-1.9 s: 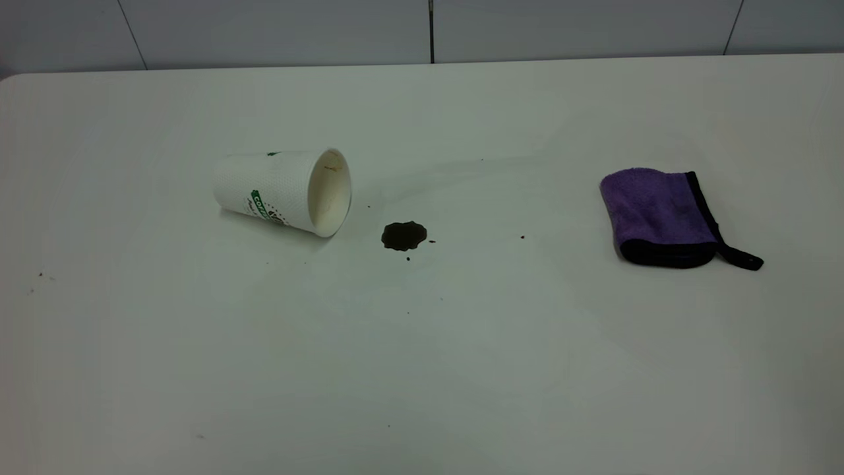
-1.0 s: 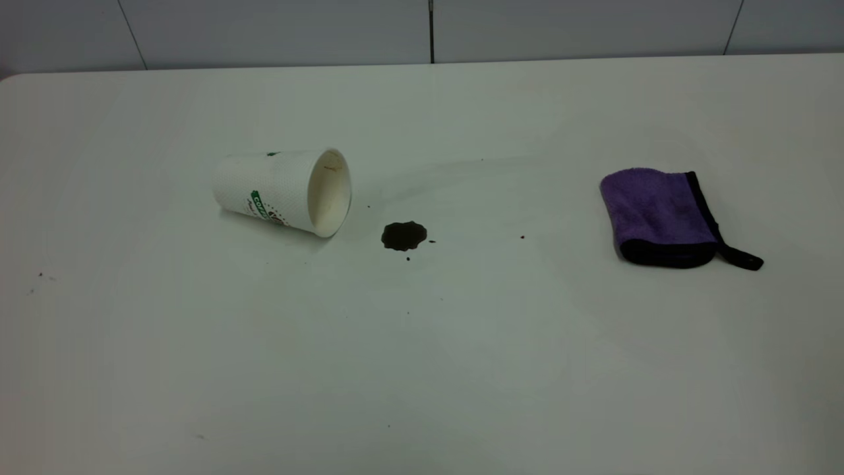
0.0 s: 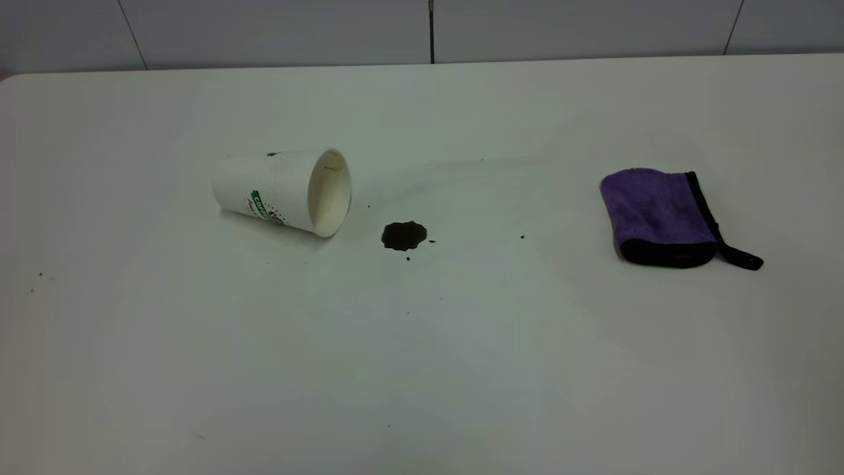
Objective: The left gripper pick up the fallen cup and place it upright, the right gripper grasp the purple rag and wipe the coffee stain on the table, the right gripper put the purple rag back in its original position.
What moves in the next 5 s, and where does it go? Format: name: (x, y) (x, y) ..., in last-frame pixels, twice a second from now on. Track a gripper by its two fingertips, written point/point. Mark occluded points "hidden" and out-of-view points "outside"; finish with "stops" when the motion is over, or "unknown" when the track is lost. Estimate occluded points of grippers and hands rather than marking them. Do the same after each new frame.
white paper cup: (283, 191) (283, 191) (283, 191) (283, 191) (282, 191) (247, 174) (244, 54) (241, 114) (263, 150) stops
robot's left gripper: outside outside (115, 34)/(201, 83) (277, 110)/(333, 160) (302, 148)/(338, 188) (231, 128)/(234, 133) outside (212, 91)/(213, 91) (236, 127)/(247, 128) (196, 48)/(249, 51) outside

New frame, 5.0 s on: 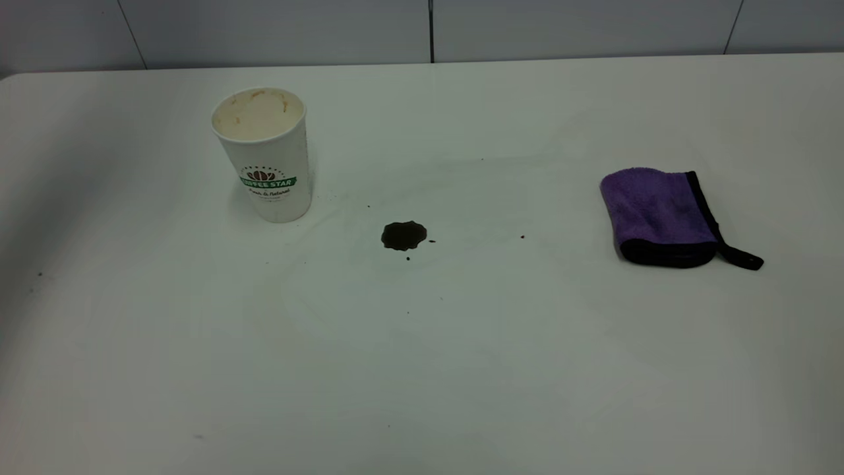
robot's right gripper: outside outside outside outside outside outside outside outside outside (698, 159)/(768, 146) (643, 203)/(699, 190)

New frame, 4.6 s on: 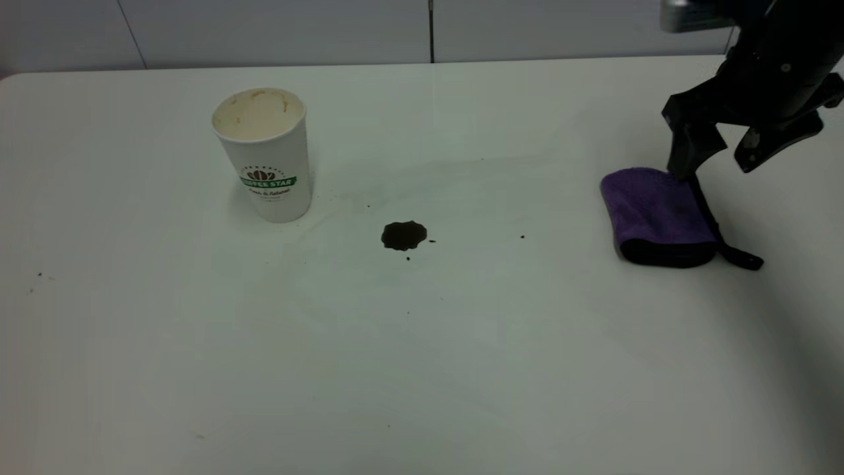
purple rag with black trim: (663, 219) (660, 218) (657, 217) (534, 169) (447, 225) (404, 230) (428, 212) (492, 214) (574, 191) (652, 172) (695, 182)
robot's right gripper: (680, 166)/(746, 154) (640, 208)/(693, 194) (650, 212)/(661, 209) (527, 152)/(533, 150) (420, 213)/(427, 210) (374, 220)/(381, 218) (453, 192)/(460, 192) (407, 219)/(414, 218) (478, 179)/(485, 178) (659, 169)/(666, 169) (689, 28)/(749, 16)

